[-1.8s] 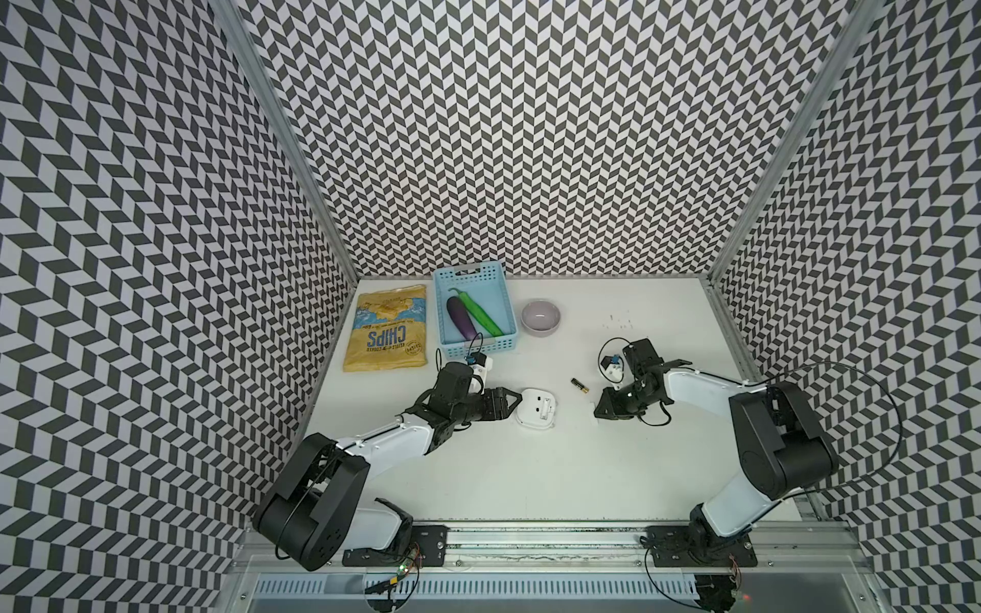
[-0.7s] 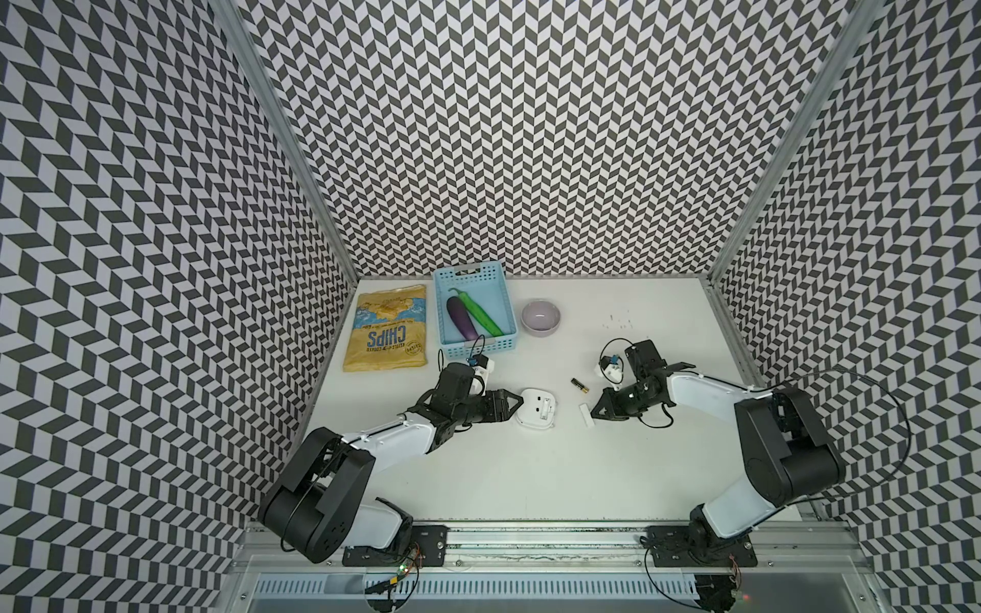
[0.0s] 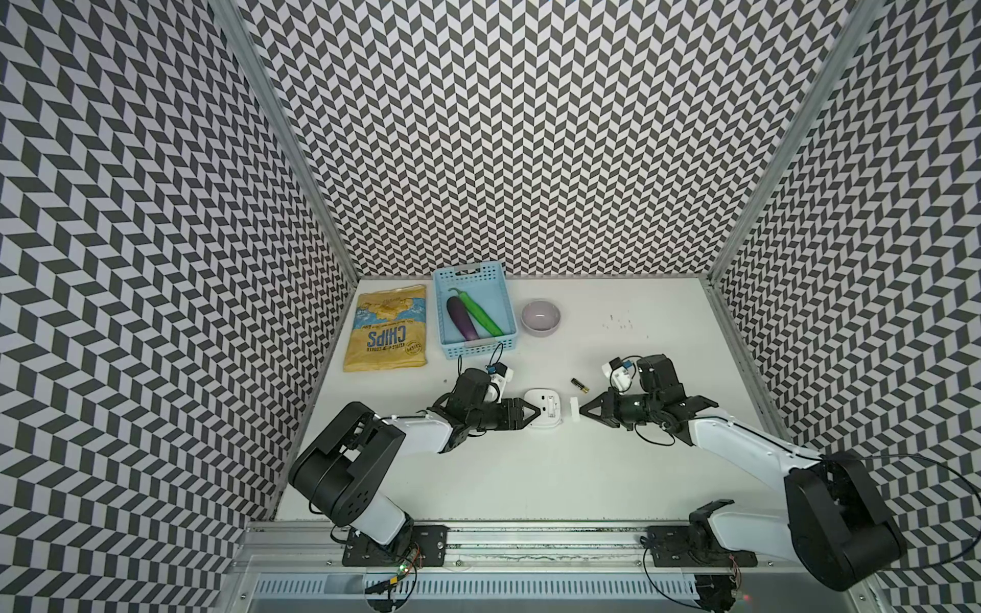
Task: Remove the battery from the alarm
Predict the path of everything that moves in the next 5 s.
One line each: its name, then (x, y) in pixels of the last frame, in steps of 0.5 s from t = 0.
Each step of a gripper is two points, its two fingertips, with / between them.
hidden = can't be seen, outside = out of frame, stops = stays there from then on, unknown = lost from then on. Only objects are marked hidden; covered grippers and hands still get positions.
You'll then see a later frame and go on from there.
small white battery cover: (575, 408) (555, 394) (555, 403) stops
robot's left gripper: (522, 414)/(538, 413) (515, 409)/(531, 406) (513, 412)/(530, 408) (517, 418)/(534, 414) (519, 417)/(536, 415) (521, 417)/(538, 414) (521, 417)/(538, 415) (520, 415)/(537, 412) (520, 414)/(537, 411) (498, 400)/(524, 397) (468, 409)/(493, 399)
robot's right gripper: (580, 411)/(581, 412) (562, 395)/(563, 395) (560, 402)/(561, 402) (560, 401)/(561, 401) (557, 405)/(559, 405) (554, 406)/(555, 406) (547, 404)/(561, 405) (551, 398)/(567, 397) (551, 401)/(566, 399) (541, 375)/(569, 356) (551, 420)/(551, 381)

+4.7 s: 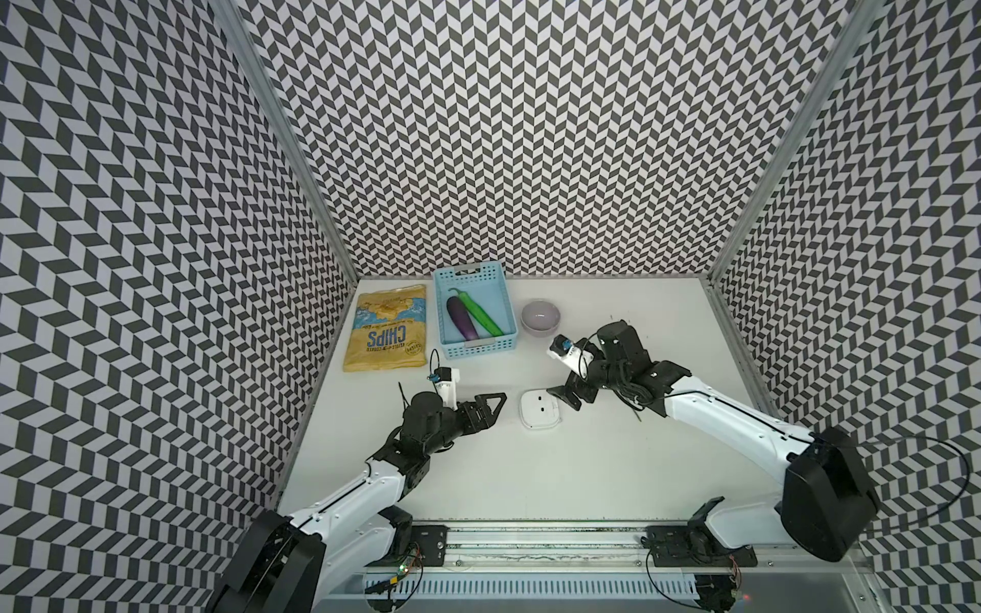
robot's left gripper: (478, 405)/(503, 398) (467, 411)/(493, 400) (469, 415)/(494, 405) (481, 417)/(504, 409) (489, 418)/(509, 412) (517, 412)/(531, 409) (519, 399)/(526, 397) (501, 380)/(516, 385) (517, 405)/(524, 416) (530, 394)/(559, 424) (414, 340)/(458, 337)
robot's right gripper: (548, 391)/(565, 355) (548, 422)/(545, 383) (543, 428)/(538, 390) (542, 428)/(537, 391) (541, 427)/(538, 392) (536, 425)/(534, 387) (541, 413)/(546, 369) (618, 342)/(661, 330) (640, 344)/(686, 344) (657, 332)/(702, 339) (653, 353)/(694, 360)

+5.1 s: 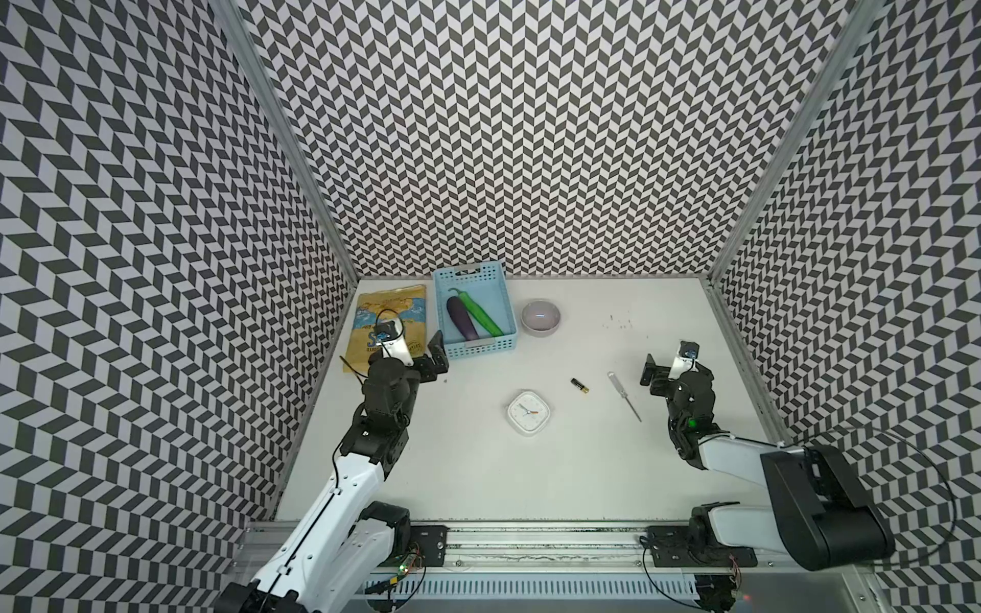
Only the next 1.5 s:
robot's left gripper: (396, 342)/(439, 334) (371, 357)/(412, 344) (390, 355)/(429, 352) (391, 353)/(430, 350)

